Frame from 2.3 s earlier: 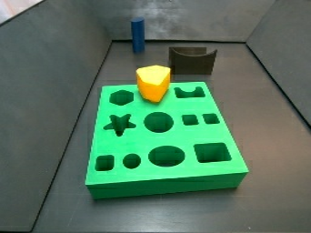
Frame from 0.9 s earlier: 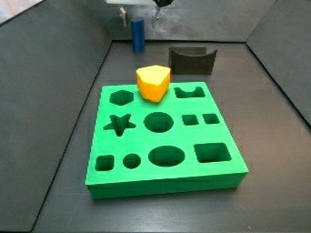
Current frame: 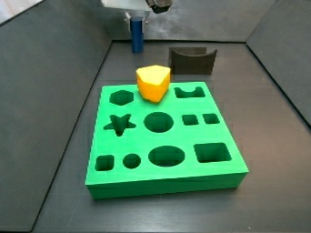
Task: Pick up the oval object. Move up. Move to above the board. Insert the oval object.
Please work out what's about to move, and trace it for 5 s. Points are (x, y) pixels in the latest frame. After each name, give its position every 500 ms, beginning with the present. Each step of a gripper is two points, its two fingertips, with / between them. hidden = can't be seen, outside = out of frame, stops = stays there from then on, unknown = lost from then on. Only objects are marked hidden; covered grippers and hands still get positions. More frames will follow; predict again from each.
blue oval peg: (137, 35) (137, 36) (137, 32) (135, 19) (133, 7) (131, 0) hidden hidden hidden (147, 0) (151, 0)
gripper: (144, 32)/(133, 31) (144, 32)/(133, 31) (144, 29)/(133, 28) (143, 14)/(131, 13) outside outside outside outside outside outside outside

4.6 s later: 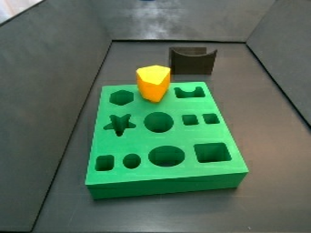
blue oval peg: (147, 0) (152, 0) (154, 0) (162, 19) (165, 49) (162, 70) (161, 82) (166, 102) (173, 125) (173, 137) (173, 149)
gripper: outside outside outside outside (188, 40)/(149, 35) (180, 66)/(148, 54) (170, 81)/(149, 65) (166, 94)/(150, 76) (180, 134)/(169, 113) (173, 140)/(165, 118) (177, 156)/(168, 135)

